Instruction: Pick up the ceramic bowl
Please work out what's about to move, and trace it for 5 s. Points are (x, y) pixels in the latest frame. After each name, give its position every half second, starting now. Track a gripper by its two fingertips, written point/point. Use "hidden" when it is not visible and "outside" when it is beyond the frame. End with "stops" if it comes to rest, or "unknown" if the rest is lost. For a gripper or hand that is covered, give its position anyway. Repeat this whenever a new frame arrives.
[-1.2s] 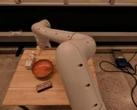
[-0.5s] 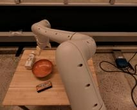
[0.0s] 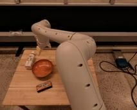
orange ceramic bowl: (43, 68) (43, 68) (43, 68) (43, 68) (43, 68) (43, 68) (43, 68) (43, 68) (42, 70) (42, 71) (43, 71)
robot's right gripper: (38, 55)/(49, 48) (38, 55)/(49, 48) (38, 55)/(49, 48) (38, 55)/(49, 48) (39, 61)/(50, 55) (44, 66)/(54, 60) (43, 68)/(54, 62) (44, 70)/(55, 65) (47, 70)/(54, 67) (51, 68)/(51, 67) (51, 63)/(52, 63)

